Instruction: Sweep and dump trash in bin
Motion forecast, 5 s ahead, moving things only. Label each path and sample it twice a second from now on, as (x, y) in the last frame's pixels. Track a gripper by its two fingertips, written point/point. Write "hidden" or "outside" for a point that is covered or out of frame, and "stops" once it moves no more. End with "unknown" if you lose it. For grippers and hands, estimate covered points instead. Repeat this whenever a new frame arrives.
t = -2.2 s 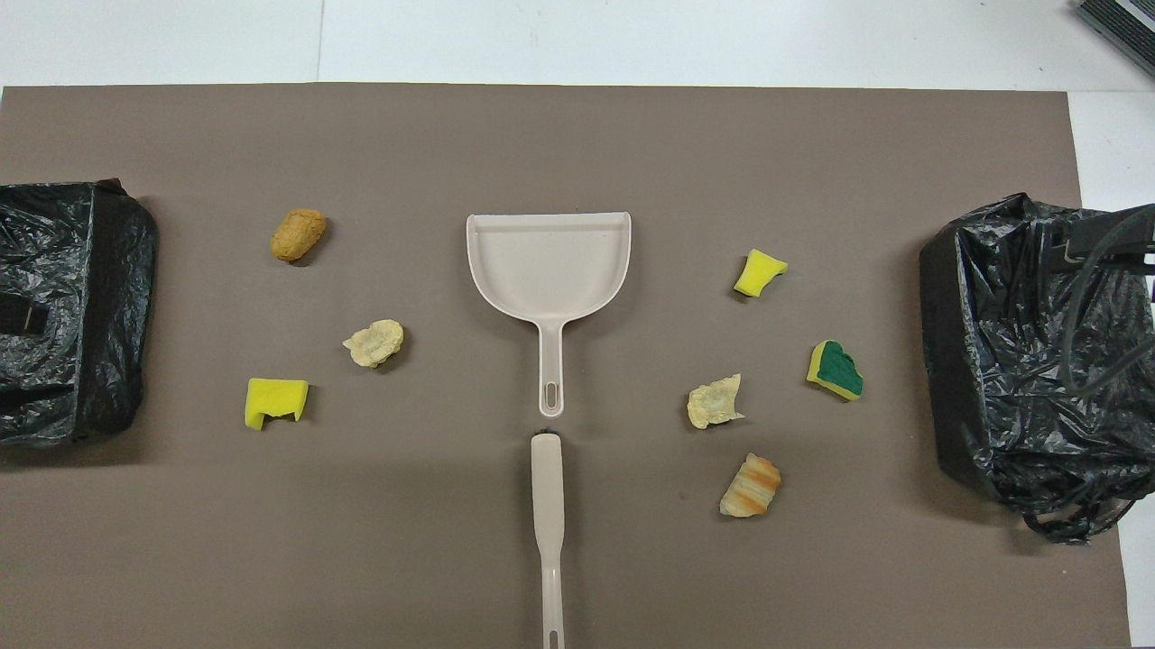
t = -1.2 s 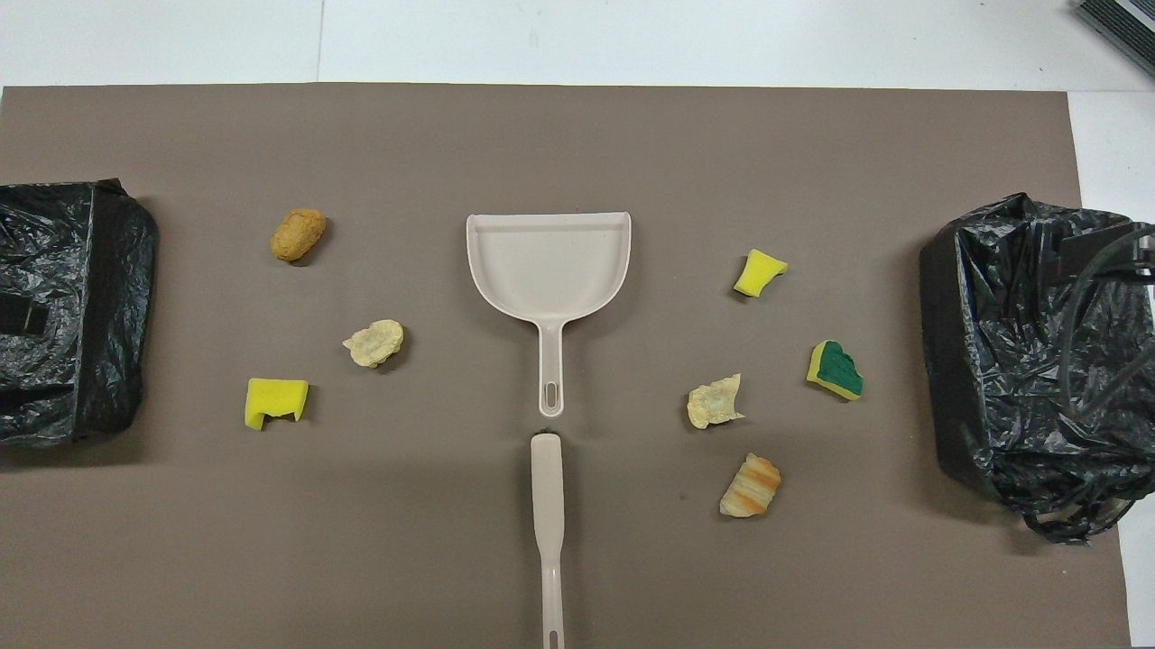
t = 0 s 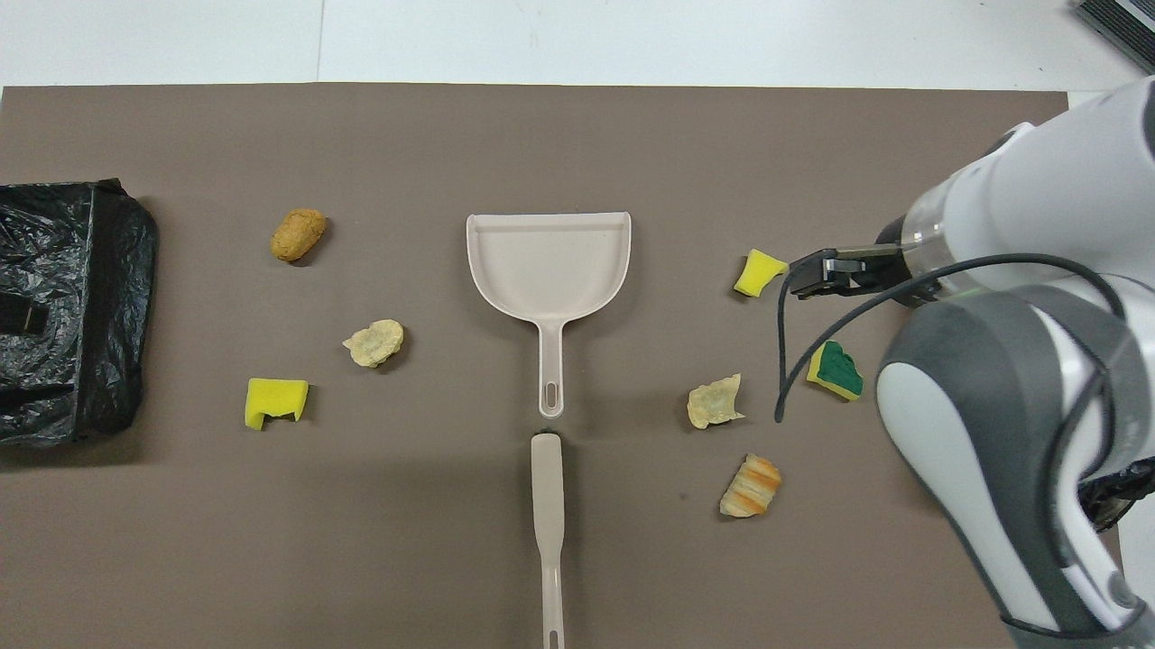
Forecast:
beige dustpan: (549, 288) (549, 288) (549, 288) (549, 288) (550, 287) (550, 287) (551, 286) (582, 267) (658, 247) (714, 254) (726, 263)
robot's left gripper: (29, 317)/outside (36, 318)/outside (196, 354)/(89, 327) (331, 529)/(239, 493) (344, 576)/(254, 547) (362, 571)/(275, 550) (366, 567)/(279, 550) (389, 556)/(315, 542) (476, 593)/(406, 573) (561, 597)/(499, 584) (578, 604)/(525, 595)
robot's right gripper: (893, 288)/(804, 287) (754, 296)/(673, 289) (654, 317)/(581, 302) (589, 347)/(523, 331) (593, 348)/(540, 336) (595, 358)/(544, 354) (570, 365)/(548, 367) (607, 344)/(583, 347) (729, 300)/(707, 310) (813, 297)/(798, 314) (829, 292)/(819, 313)

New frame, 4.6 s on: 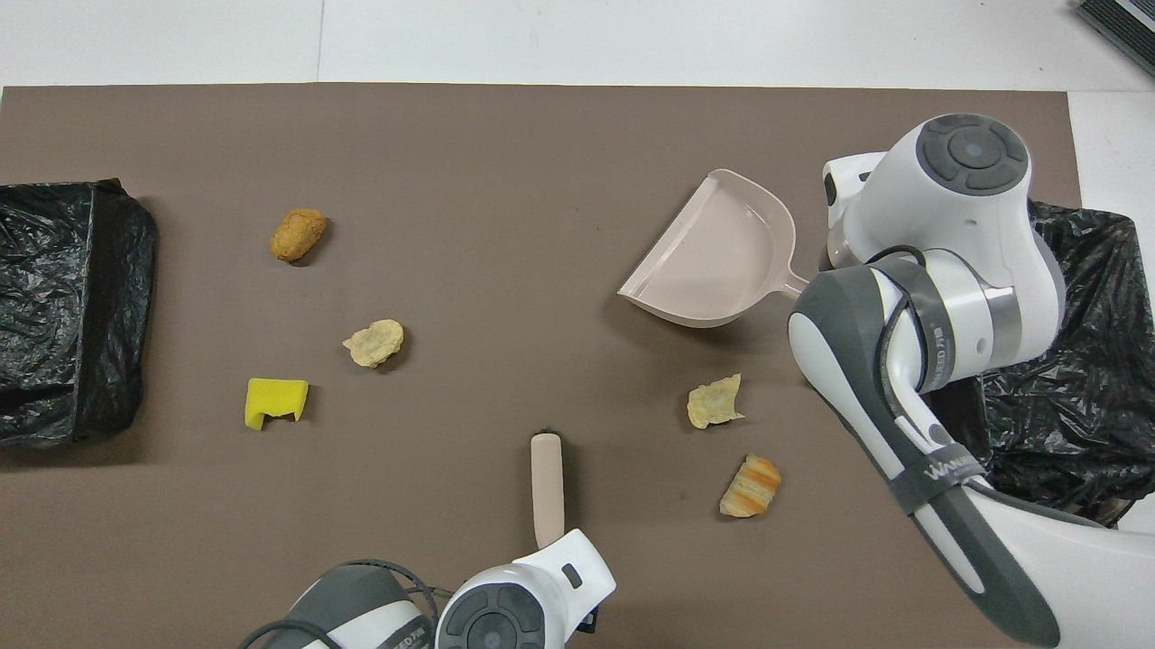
beige dustpan: (727, 258) (725, 265) (704, 291) (656, 304) (619, 312) (604, 322) (606, 329) stops
beige hand brush: (549, 537) (549, 537) (561, 539) (470, 460) (376, 403) (374, 410) (376, 421) (373, 423) (372, 424) (373, 427) (356, 399)
robot's left gripper: (568, 601)/(507, 589) (580, 610)/(531, 602) (562, 611)/(541, 608) (467, 525)/(446, 521) (351, 440)/(330, 433) (364, 468)/(344, 460) (366, 474)/(346, 468) (359, 480)/(340, 473) (364, 475)/(324, 459) (357, 467)/(339, 459) (352, 449)/(333, 442)
robot's right gripper: (827, 293)/(813, 312) (823, 293)/(816, 315) (799, 295)/(795, 318) (759, 301)/(756, 325) (713, 298)/(711, 321) (694, 310)/(693, 333) (702, 315)/(701, 338) stops

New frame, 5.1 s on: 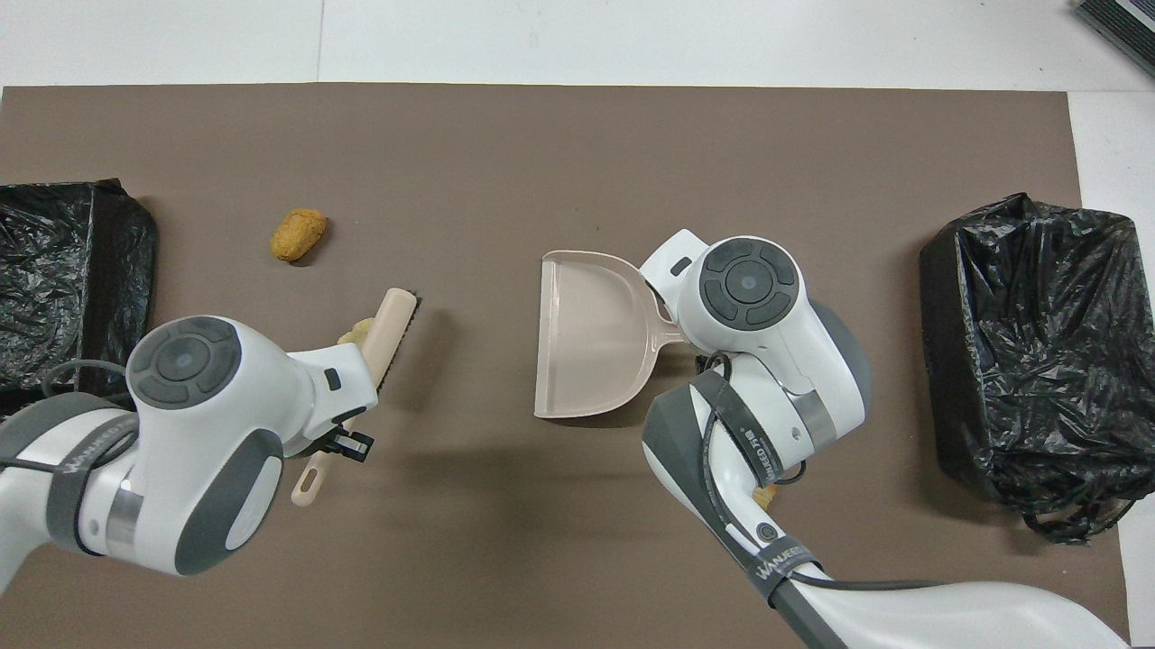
beige dustpan: (612, 334) (598, 343) (564, 355) (558, 357) (559, 359) (561, 359) (564, 361) stops
beige hand brush: (354, 395) (276, 295) (218, 206) (229, 228) (258, 341) (296, 361) (256, 391) (223, 413) (221, 435) (269, 429) (444, 431)
brown oval nugget: (298, 234) (298, 234) (298, 234) (298, 234) (323, 340) (346, 364) (354, 371) (354, 371) (354, 371) (374, 367) (498, 341)
rounded bread piece with striped crust: (361, 343) (361, 343) (361, 343) (361, 343) (369, 349) (390, 354) (399, 357) (399, 357) (399, 357) (417, 351) (529, 314)
large notched yellow sponge piece: hidden (276, 400) (276, 400) (276, 400) (276, 400) (282, 400) (282, 401) (280, 402) (282, 401) (318, 394) (477, 386)
robot's left gripper: (345, 442)/(326, 434) (260, 360)/(240, 353) (195, 249)/(177, 237) (190, 264)/(179, 249) (207, 375)/(197, 359) (280, 418)/(264, 406) (235, 443)/(213, 437) (186, 483)/(164, 484) (244, 475)/(224, 478) (354, 457)/(336, 461) (477, 474)/(459, 478)
robot's right gripper: (706, 319)/(705, 342) (703, 315)/(704, 338) (656, 322)/(659, 345) (650, 324)/(653, 347) (653, 328)/(656, 351) (655, 331)/(658, 353) (659, 334)/(662, 357) (667, 338)/(670, 360) stops

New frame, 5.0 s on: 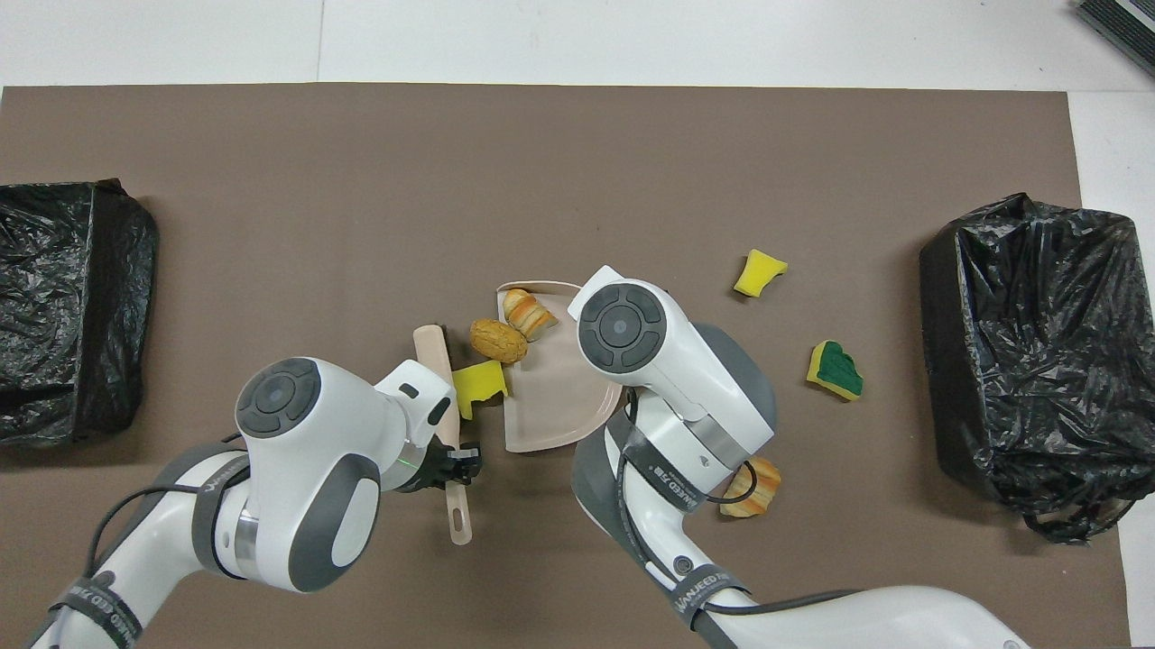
beige dustpan: (572, 362) (577, 359) (609, 345) (634, 322) (671, 304) (854, 284) (1050, 305) (1099, 342) (1122, 357) (1136, 363) (1144, 366)
beige hand brush: (444, 431) (513, 434) (532, 427) (505, 429) (510, 464) (565, 572) (576, 612) (584, 615) stops
brown oval nugget: (498, 341) (543, 339) (592, 335) (613, 313) (651, 295) (831, 276) (1035, 300) (1070, 332) (1024, 354) (1002, 373) (1002, 377)
rounded bread piece with striped crust: (529, 314) (547, 305) (578, 291) (597, 266) (633, 247) (809, 228) (1016, 249) (1057, 283) (1075, 294) (1027, 316) (985, 326)
large notched yellow sponge piece: (476, 386) (555, 391) (596, 377) (617, 356) (656, 341) (839, 326) (1037, 349) (1073, 378) (1035, 402) (1026, 422) (1032, 429)
robot's left gripper: (476, 474)/(458, 478) (547, 481)/(528, 483) (550, 476)/(530, 477) (517, 483)/(494, 484) (557, 579)/(535, 581) outside outside outside outside (569, 570)/(494, 567) (456, 445)/(371, 440)
robot's right gripper: (669, 339)/(671, 361) (683, 339)/(684, 361) (709, 327)/(710, 349) (741, 300)/(741, 324) (841, 266)/(842, 291) (1024, 262)/(1026, 287) outside outside outside outside outside

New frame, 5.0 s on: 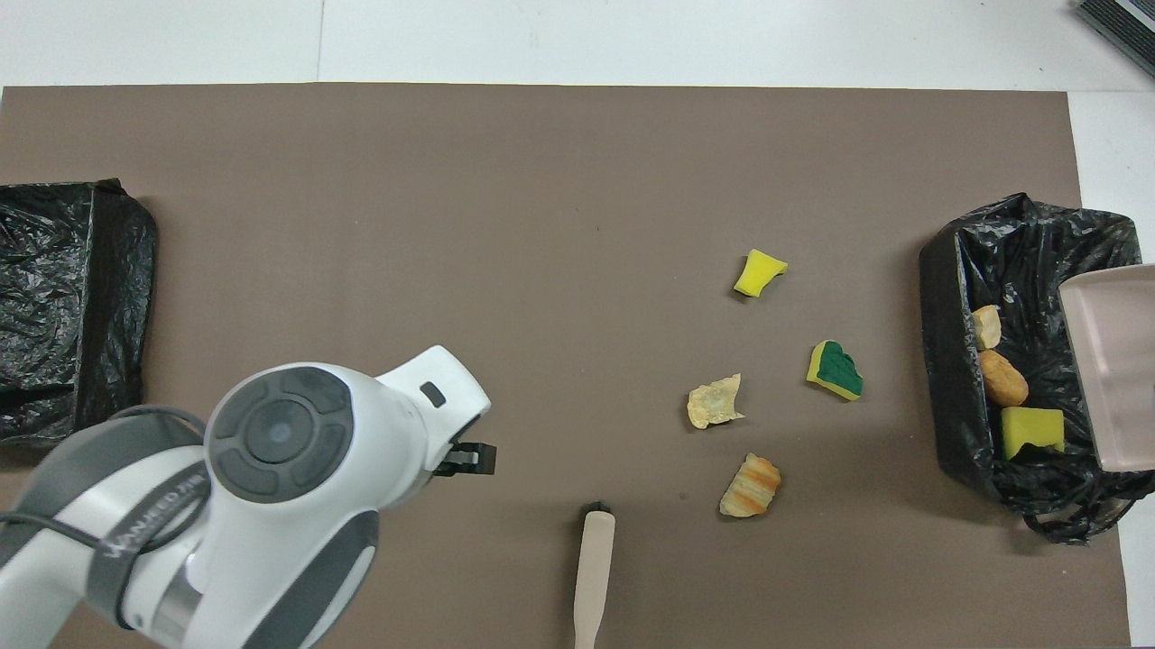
beige dustpan: (1144, 366) (1089, 309) (969, 264) (822, 236) (710, 253) (608, 287) (566, 297) (536, 294) stops
robot's left gripper: (457, 446)/(372, 441) (279, 373)/(179, 360) (169, 348)/(57, 336) (147, 298)/(36, 290) (144, 311)/(33, 294) (144, 314)/(32, 297) (143, 314)/(32, 297) (144, 314)/(34, 296) (169, 318)/(61, 297) (362, 314)/(272, 295) (503, 354)/(428, 342)
robot's right gripper: outside outside (1114, 311)/(1100, 336) (914, 332)/(891, 348) (751, 354)/(727, 358) (633, 379)/(609, 381) (558, 379)/(536, 378) (565, 377)/(513, 377) (616, 449)/(545, 448) (630, 562)/(560, 554) outside/(553, 640)

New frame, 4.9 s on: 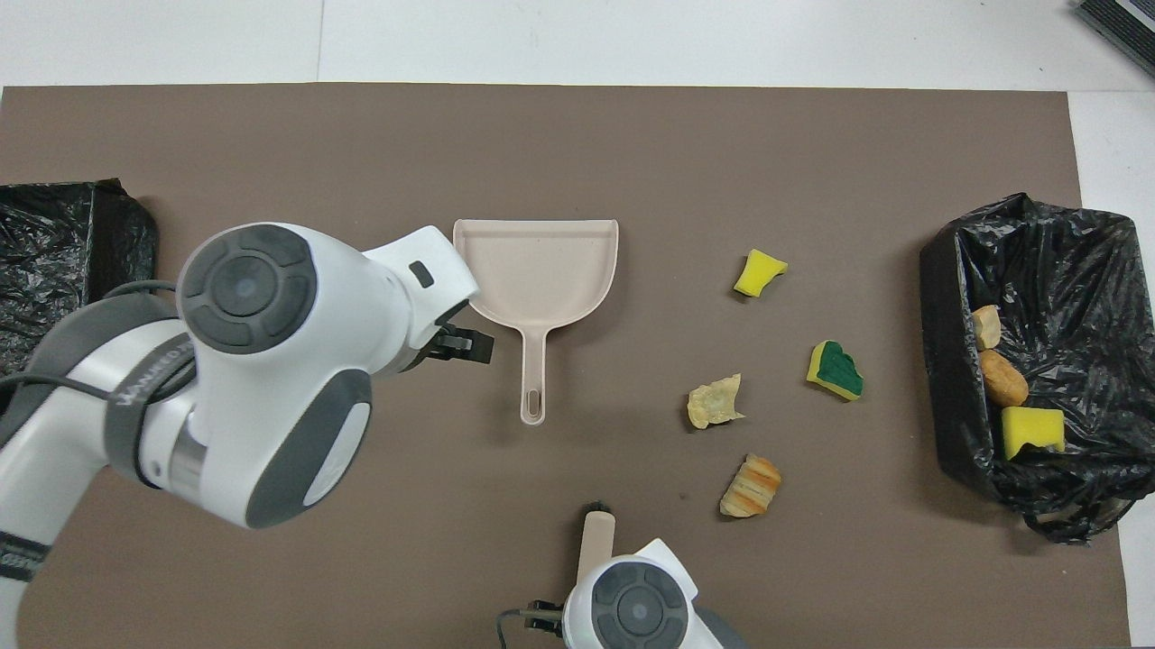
beige dustpan: (536, 294) (536, 294) (536, 294) (538, 291) (538, 280) (529, 283) (532, 340) (549, 389) (559, 427) (549, 425) (541, 416)
beige hand brush: (590, 609) (590, 609) (590, 609) (622, 586) (687, 529) (752, 464) (851, 404) (869, 416) (803, 432) (680, 446) (617, 458)
green and yellow sponge piece: (834, 370) (834, 370) (834, 370) (834, 370) (834, 370) (834, 370) hidden (830, 368) (767, 365) (642, 376) (553, 388)
pale jagged bread piece: (715, 402) (715, 402) (715, 402) (715, 402) (715, 402) (715, 402) (715, 402) (715, 402) (711, 403) (640, 423) (558, 426)
orange-striped bread piece: (751, 487) (751, 487) (751, 487) (751, 487) (751, 487) hidden (751, 487) (751, 487) hidden hidden (543, 458)
robot's left gripper: (471, 345)/(392, 331) (553, 379)/(484, 367) (560, 383)/(497, 374) (549, 367)/(518, 365) (522, 350)/(499, 345) (468, 387)/(450, 370) (459, 430)/(450, 407) (471, 460)/(465, 436) (463, 464)/(458, 440) (453, 458)/(448, 435) (452, 453)/(447, 429)
robot's right gripper: (627, 630)/(556, 618) outside/(552, 647) outside (615, 644)/(596, 641) (713, 547)/(693, 547) (819, 434)/(799, 436) (918, 433)/(897, 435) (890, 450)/(870, 451) (782, 456)/(764, 456) (686, 472)/(669, 473) (620, 489)/(604, 490)

